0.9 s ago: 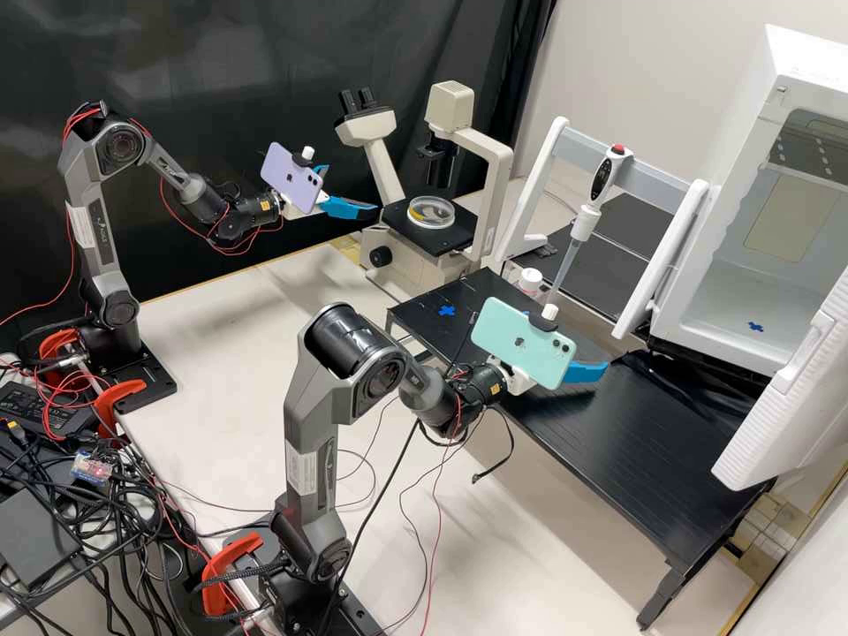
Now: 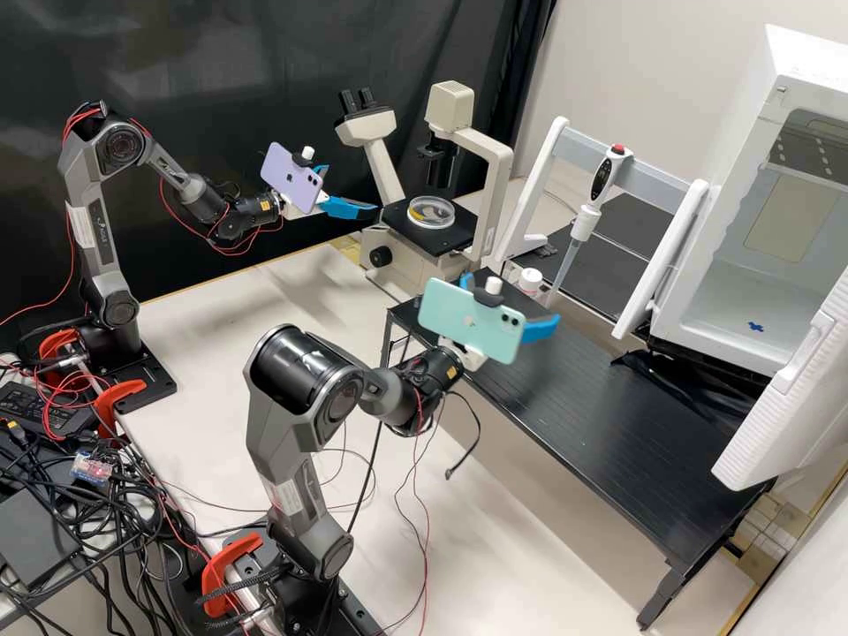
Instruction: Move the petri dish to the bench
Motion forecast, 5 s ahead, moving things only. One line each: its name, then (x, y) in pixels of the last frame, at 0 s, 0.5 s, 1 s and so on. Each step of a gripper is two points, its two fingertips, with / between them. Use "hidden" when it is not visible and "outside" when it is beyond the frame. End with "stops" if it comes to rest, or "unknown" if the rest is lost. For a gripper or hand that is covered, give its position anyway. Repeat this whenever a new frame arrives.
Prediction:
robot's right gripper: (556, 319)/(489, 283) (479, 240)/(410, 228) (470, 213)/(406, 205) (471, 216)/(411, 201) (463, 222)/(406, 206) (452, 230)/(411, 218) (451, 230)/(410, 219) (453, 234)/(412, 222) (455, 235)/(413, 223) (457, 232)/(412, 220) (483, 262)/(435, 247)

